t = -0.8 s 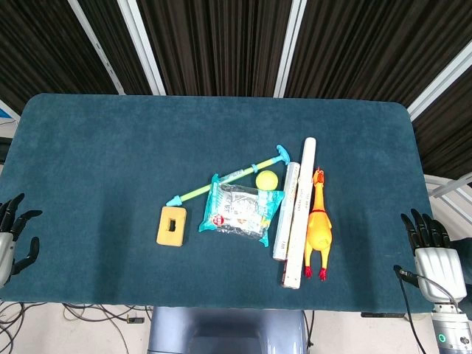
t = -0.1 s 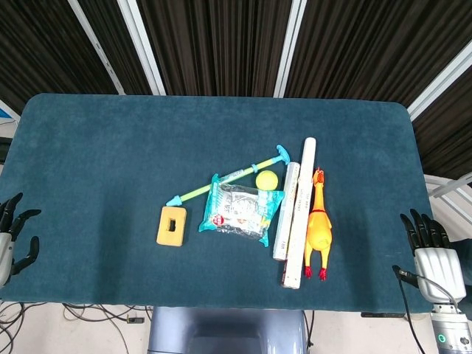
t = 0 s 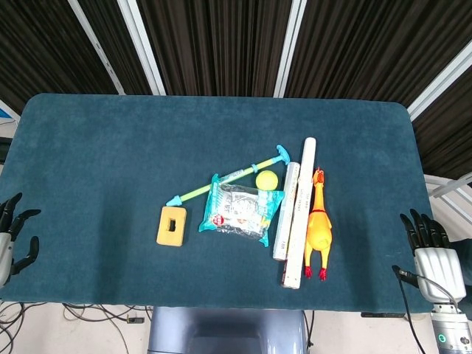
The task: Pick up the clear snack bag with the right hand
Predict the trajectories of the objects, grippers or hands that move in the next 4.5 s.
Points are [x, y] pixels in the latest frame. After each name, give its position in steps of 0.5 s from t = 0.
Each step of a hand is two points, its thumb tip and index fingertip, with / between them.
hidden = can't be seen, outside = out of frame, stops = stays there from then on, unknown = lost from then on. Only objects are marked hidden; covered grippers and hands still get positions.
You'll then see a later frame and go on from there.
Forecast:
clear snack bag with teal edges: [240, 210] [240, 210] [240, 210] [240, 210] [240, 210] [240, 210] [237, 213] [232, 216] [235, 210] [244, 198]
left robot hand: [35, 237]/[41, 212] [32, 237]/[37, 210] [32, 236]/[36, 210] [32, 235]/[36, 209] [33, 236]/[37, 209] [32, 235]/[35, 209] stops
right robot hand: [392, 267]/[401, 215] [383, 268]/[390, 215] [327, 232]/[323, 178] [276, 222]/[270, 182] [253, 225]/[253, 189] [247, 228]/[249, 191] [242, 232]/[242, 193] [239, 233]/[238, 196] [245, 226]/[245, 192] [256, 218]/[257, 181]

